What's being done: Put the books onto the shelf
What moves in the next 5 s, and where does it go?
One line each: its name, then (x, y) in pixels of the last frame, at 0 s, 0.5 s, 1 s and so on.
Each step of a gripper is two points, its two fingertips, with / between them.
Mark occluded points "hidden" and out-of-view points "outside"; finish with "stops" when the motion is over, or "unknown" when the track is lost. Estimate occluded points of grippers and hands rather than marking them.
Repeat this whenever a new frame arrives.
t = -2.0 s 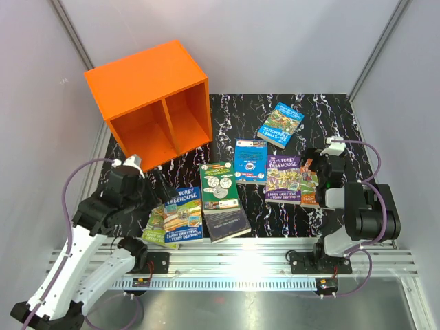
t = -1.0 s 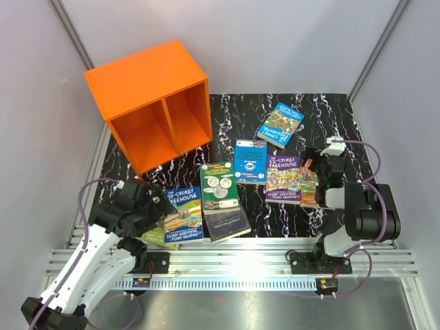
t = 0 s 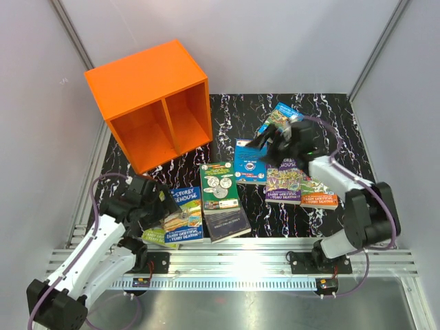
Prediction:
dark green book: (219, 186) (219, 186) (218, 186) (211, 184) (211, 184) (211, 184) (210, 188) (192, 130) (174, 70) (168, 67) (167, 81)
robot's right gripper: (247, 146)/(259, 158) (229, 176)/(243, 188) (222, 178)/(235, 187) (226, 174)/(226, 174) (213, 166)/(228, 174) (207, 162)/(219, 168) (213, 170)/(216, 172) (200, 99)/(202, 101) (192, 28)/(193, 32) (191, 60)/(193, 64) (184, 51)/(197, 73)

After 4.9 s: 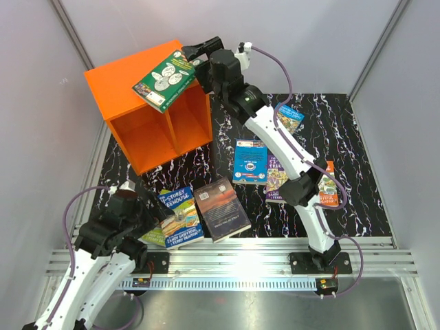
dark green book: (166, 80) (172, 85) (166, 141) (138, 178) (137, 192) (137, 198) stops
dark blue Treehouse book: (179, 217) (179, 217) (179, 217) (179, 217) (179, 217) (183, 216) (186, 217) (189, 204) (192, 185) (203, 165) (192, 100)
robot's left gripper: (154, 225)/(173, 212) (155, 224)/(173, 211) (156, 225)/(174, 212) (154, 225)/(172, 212) (156, 225)/(177, 212) (162, 228)/(183, 216) (168, 225)/(186, 214) (172, 218)/(186, 209) (177, 191)/(193, 183) (193, 167)/(196, 166) (181, 103)/(185, 101)
robot's right gripper: (184, 50)/(196, 72) (197, 71)/(210, 91) (179, 94)/(195, 111) (156, 97)/(170, 110) (199, 184)/(219, 190) (188, 210)/(207, 213) (197, 223)/(200, 223) (200, 218)/(201, 218) (204, 191)/(205, 191) (214, 177)/(215, 177) (209, 137)/(226, 139)

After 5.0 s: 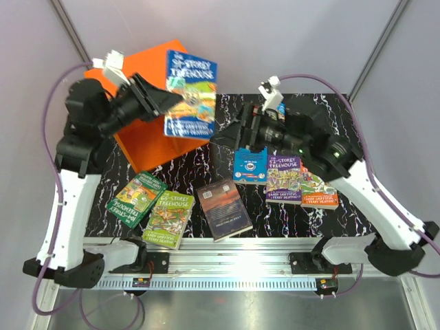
dark blue Treehouse book: (191, 95) (144, 84) (129, 85) (125, 84) (123, 86) (124, 110) (151, 171) stops
dark paperback with sunset cover: (224, 209) (224, 209) (224, 209) (224, 209) (224, 209) (224, 209) (224, 209) (219, 207) (214, 204) (213, 201) (215, 187)
robot's left gripper: (177, 97)/(180, 95) (125, 77)/(128, 73) (117, 91)/(120, 86) (110, 93)/(116, 81) (90, 107)/(104, 87) (105, 147)/(120, 128) (112, 164)/(128, 146) (161, 204)/(177, 193) (191, 221)/(210, 214) (193, 221)/(210, 214) (196, 199)/(212, 191)
robot's right gripper: (212, 138)/(229, 140) (238, 166)/(255, 168) (231, 171)/(250, 173) (232, 173)/(251, 174) (232, 177)/(252, 178) (237, 207)/(259, 211) (229, 209)/(250, 213) (223, 210)/(241, 217) (217, 208)/(232, 218) (226, 211)/(226, 211) (227, 192)/(227, 192)

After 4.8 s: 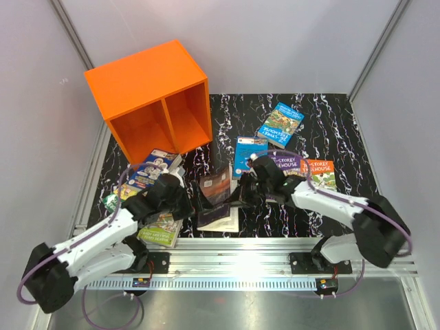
dark paperback with sunset cover: (217, 199) (213, 163) (214, 167) (186, 136) (157, 104) (133, 76) (122, 77) (121, 81) stops
robot's left gripper: (194, 213)/(212, 206) (192, 185)/(206, 178) (198, 178)/(208, 171) (203, 156)/(206, 155) (149, 63)/(152, 61) (117, 83)/(119, 79) (102, 90)/(108, 79) (79, 106)/(96, 85) (76, 154)/(95, 131) (115, 192)/(131, 172) (123, 198)/(140, 179)
robot's right gripper: (226, 204)/(227, 204) (227, 171)/(227, 171) (229, 176)/(230, 176) (223, 161)/(228, 166) (226, 157)/(236, 165) (231, 166)/(243, 173) (225, 164)/(239, 172) (226, 165)/(239, 173) (216, 169)/(231, 177) (197, 172)/(211, 182) (168, 163)/(179, 174)

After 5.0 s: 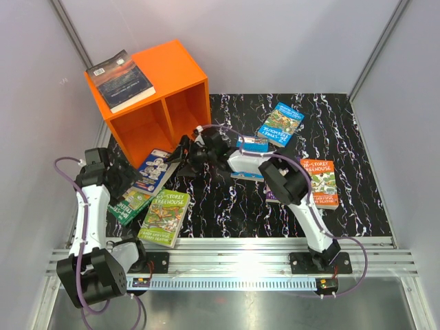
dark blue Treehouse book: (153, 173) (153, 173) (153, 172) (171, 175) (186, 157) (186, 141) (150, 82) (122, 56) (122, 67) (118, 75) (118, 76)
robot's left gripper: (124, 198)/(140, 179) (126, 199)/(143, 180) (128, 199)/(145, 182) (139, 186)/(159, 174) (156, 167)/(173, 162) (176, 147)/(177, 146) (154, 102)/(157, 100) (113, 60)/(115, 54) (108, 76)/(114, 63) (95, 84)/(108, 63) (79, 102)/(98, 79)
robot's right gripper: (166, 164)/(177, 174) (158, 170)/(171, 180) (160, 173)/(163, 176) (178, 175)/(181, 178) (199, 153)/(202, 157) (196, 141)/(196, 146) (208, 109)/(203, 126) (238, 122)/(232, 138) (241, 124)/(236, 141) (241, 127)/(237, 143) (240, 136)/(239, 152)

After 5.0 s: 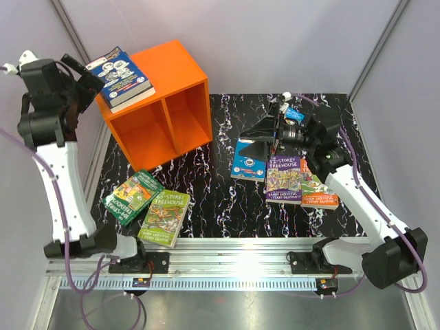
dark green book: (133, 197) (133, 197) (133, 197) (133, 197) (133, 197) (134, 197) (135, 196) (135, 195) (137, 194) (171, 186) (192, 145)
robot's left gripper: (79, 103)/(98, 79) (76, 151)/(96, 126) (121, 208)/(140, 188) (127, 212)/(143, 191) (123, 210)/(139, 189) (121, 221)/(138, 199) (120, 224)/(138, 203) (119, 226)/(137, 206) (122, 226)/(141, 207) (123, 226)/(142, 207) (126, 227)/(145, 208)
robot's right gripper: (240, 136)/(239, 152) (238, 159)/(247, 171) (200, 199)/(216, 208) (167, 162)/(177, 172) (154, 174)/(166, 182) (148, 170)/(160, 179) (145, 187)/(157, 194) (148, 193)/(154, 197) (154, 191)/(157, 194) (174, 185)/(179, 185) (217, 139)/(222, 139)

